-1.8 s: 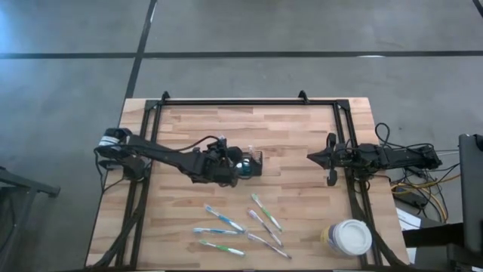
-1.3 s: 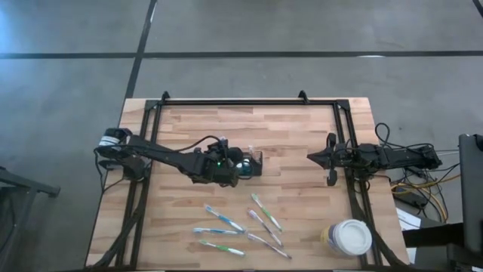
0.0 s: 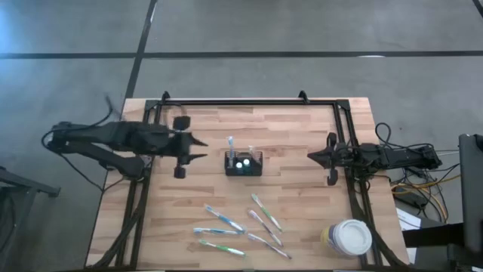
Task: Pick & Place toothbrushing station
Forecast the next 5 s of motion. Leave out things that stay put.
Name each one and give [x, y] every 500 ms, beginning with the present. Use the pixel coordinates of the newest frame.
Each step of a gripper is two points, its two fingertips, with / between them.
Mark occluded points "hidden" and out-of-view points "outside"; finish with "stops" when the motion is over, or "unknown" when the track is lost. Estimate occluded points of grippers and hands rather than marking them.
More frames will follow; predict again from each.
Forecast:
robot's left gripper: [205, 144]/[205, 152] [186, 153]/[186, 153] [191, 154]/[191, 154] stops
robot's right gripper: [307, 156]/[307, 156] [308, 155]/[308, 155] [308, 155]/[308, 155] [308, 153]/[308, 153] [305, 146]/[305, 146] [278, 180]/[281, 172] [260, 196]/[264, 186] [258, 205]/[262, 194] [258, 207]/[262, 197] [262, 203]/[265, 194] [266, 199]/[268, 190]

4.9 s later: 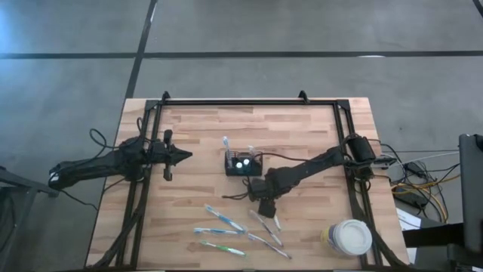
green and white toothbrush: [270, 211] [274, 206] [280, 192] [287, 174] [294, 157] [311, 156] [318, 156] [315, 155] [295, 151] [262, 158] [257, 152]
robot's right gripper: [265, 199]/[268, 190] [266, 199]/[267, 192] [266, 198]/[266, 197] [261, 183]/[261, 183] [291, 158]/[291, 158] [316, 154]/[316, 154] [320, 153]/[320, 153] [317, 151]/[317, 150] [294, 148]/[294, 148] [258, 154]/[258, 154] [255, 148]/[255, 148]

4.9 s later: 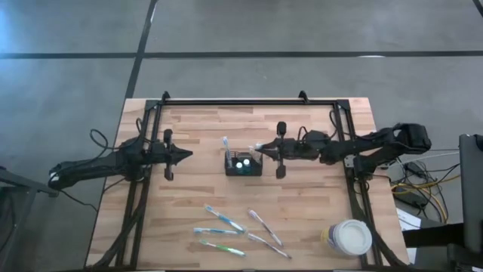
robot's left gripper: [193, 153]/[193, 154] [193, 153]/[193, 154] [193, 153]/[193, 154] [193, 153]/[193, 154] [193, 153]/[193, 153] [193, 153]/[193, 153] [192, 152]/[192, 153] [192, 150]/[192, 150] [191, 142]/[191, 142] [208, 159]/[208, 160] [226, 198]/[221, 210]
robot's right gripper: [256, 148]/[256, 148] [251, 147]/[251, 147] [250, 147]/[250, 146] [250, 153]/[250, 153] [252, 153]/[252, 152] [251, 157]/[253, 150] [263, 153]/[265, 143] [305, 140]/[305, 137] [314, 143]/[314, 142] stops

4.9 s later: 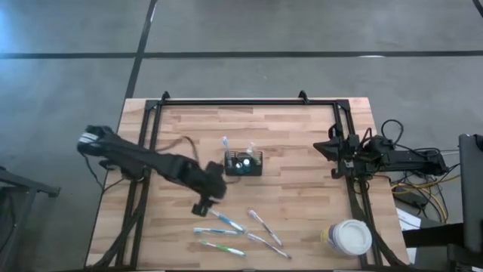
blue and white toothbrush: [226, 219] [226, 219] [226, 219] [226, 219] [225, 218] [224, 210] [231, 187] [240, 168] [243, 159] [246, 158] [248, 157]
robot's left gripper: [225, 192]/[220, 204] [226, 207]/[219, 219] [222, 202]/[217, 214] [219, 208]/[214, 219] [219, 208]/[216, 215] [215, 205]/[215, 205] [222, 180]/[222, 180] [227, 160]/[227, 160] [228, 153]/[228, 153] [235, 151]/[235, 151] [237, 151]/[237, 151]
robot's right gripper: [314, 145]/[314, 145] [314, 146]/[314, 146] [314, 146]/[314, 145] [312, 147]/[312, 147] [311, 148]/[311, 148] [310, 149]/[310, 149] [294, 152]/[294, 150] [261, 166]/[260, 152] [248, 169]/[247, 155] [249, 165]/[248, 155] [249, 160]/[249, 159]

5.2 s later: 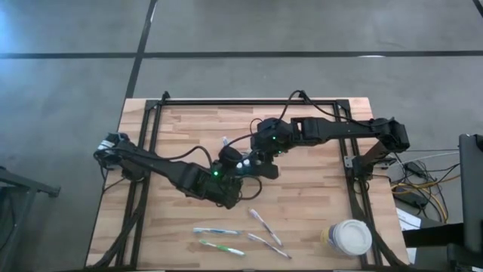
blue and white toothbrush: [248, 156] [252, 153] [248, 150] [244, 148] [244, 148] [244, 150] [238, 152] [217, 152] [198, 152] [196, 156] [195, 155]
robot's left gripper: [237, 151]/[237, 152] [232, 149]/[230, 158] [217, 149]/[219, 166] [221, 137]/[223, 152] [236, 141]/[237, 156] [235, 145]/[236, 152] [236, 149]/[236, 150] [209, 141]/[209, 142] [190, 146]/[190, 147] [192, 151]/[192, 152] [192, 152]/[192, 153]
robot's right gripper: [249, 160]/[249, 159] [253, 159]/[253, 158] [247, 152]/[247, 151] [240, 150]/[240, 149] [239, 150]/[239, 149] [240, 151]/[240, 150] [240, 152]/[240, 149] [267, 145]/[266, 135] [309, 141]/[309, 141] [319, 147]/[319, 147] [317, 150]/[317, 150]

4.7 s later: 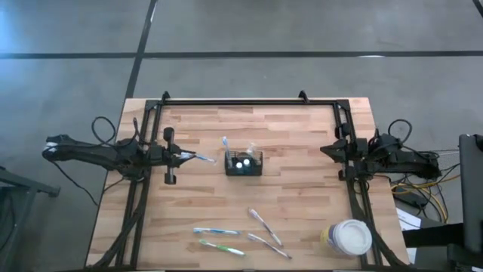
blue and white toothbrush: [195, 156] [194, 155] [189, 154] [188, 153] [190, 157] [209, 155] [228, 153] [231, 155] stops
robot's left gripper: [192, 152]/[192, 153] [189, 151]/[189, 152] [185, 151]/[185, 152] [184, 151]/[184, 152] [187, 156]/[186, 157] [216, 151]/[216, 152] [230, 146]/[230, 147] [235, 148]/[235, 149] [239, 153]/[239, 154] [237, 151]/[236, 157] [235, 145]/[234, 159]

